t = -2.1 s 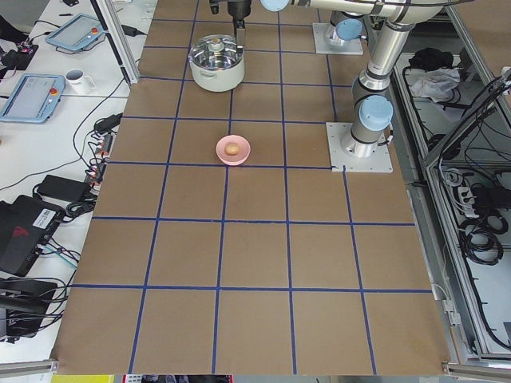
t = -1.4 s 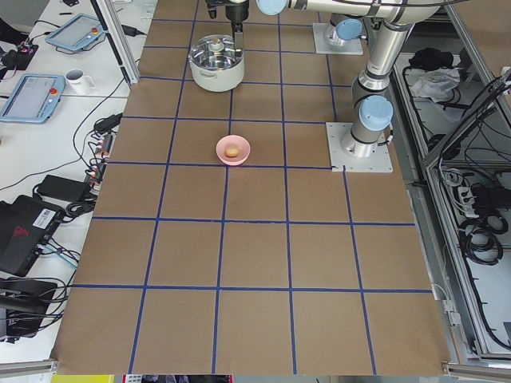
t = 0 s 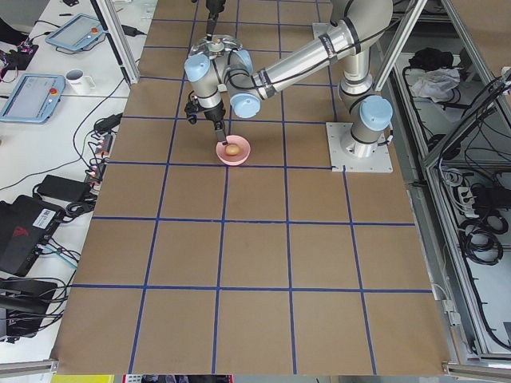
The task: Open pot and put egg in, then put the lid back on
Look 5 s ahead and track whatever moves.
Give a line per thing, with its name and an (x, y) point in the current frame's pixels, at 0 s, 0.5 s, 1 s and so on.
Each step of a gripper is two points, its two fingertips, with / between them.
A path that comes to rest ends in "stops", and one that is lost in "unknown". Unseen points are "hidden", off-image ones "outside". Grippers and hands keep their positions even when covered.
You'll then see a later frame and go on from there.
brown egg: (232, 149) (232, 149) (232, 149) (232, 149) (233, 149) (233, 149) (233, 150) (233, 150) (233, 151) (230, 139) (225, 118)
glass pot lid: (216, 51) (216, 51) (216, 51) (216, 45) (215, 21) (215, 3) hidden hidden hidden hidden hidden
robot's left gripper: (226, 145)/(223, 129) (232, 155)/(231, 139) (232, 157)/(232, 141) (232, 158)/(232, 142) (231, 159)/(233, 143) (231, 159)/(233, 143) (231, 159)/(233, 143) (232, 159)/(234, 145) (233, 157)/(234, 149) (232, 157)/(234, 148) (234, 143)/(235, 134)
robot's right gripper: (210, 41)/(214, 30) (212, 49)/(217, 36) (214, 50)/(218, 41) (214, 46)/(217, 40) (213, 16)/(215, 10) outside outside stops

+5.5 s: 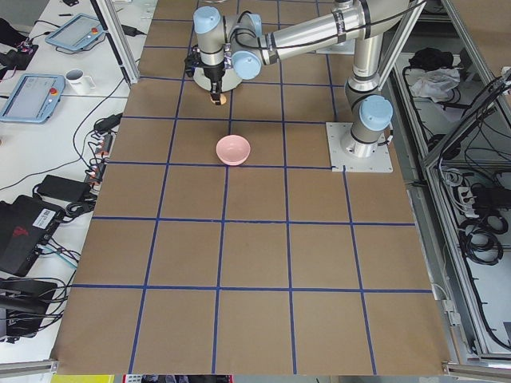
brown egg: (220, 99) (217, 72) (217, 58) (217, 59) (218, 64) stops
robot's left gripper: (219, 105)/(220, 97) (210, 70)/(212, 63) (211, 59)/(213, 52) (213, 63)/(216, 56) (217, 70)/(220, 63) (218, 71)/(221, 64) (215, 60)/(221, 47) (219, 49)/(223, 34) (237, 51)/(239, 36) (250, 52)/(251, 38) (254, 50)/(255, 36)
robot's right gripper: outside outside outside outside outside outside outside outside (211, 2)/outside (208, 24)/(210, 19) (211, 44)/(214, 38)

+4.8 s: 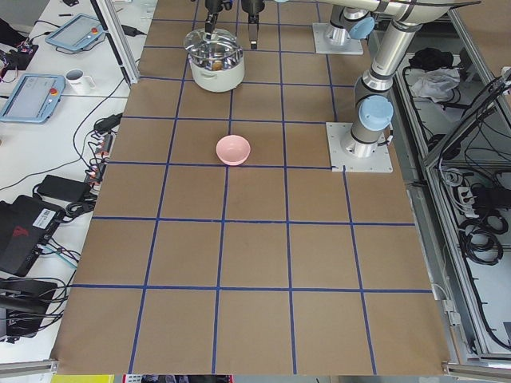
glass pot lid: (211, 43) (215, 50) stops
robot's right gripper: (209, 40)/(212, 34) (213, 48)/(216, 42) (215, 49)/(218, 43) (215, 49)/(218, 43) (214, 49)/(218, 42) (215, 49)/(218, 42) (215, 49)/(218, 42) (212, 39)/(216, 27) (217, 6)/outside outside outside

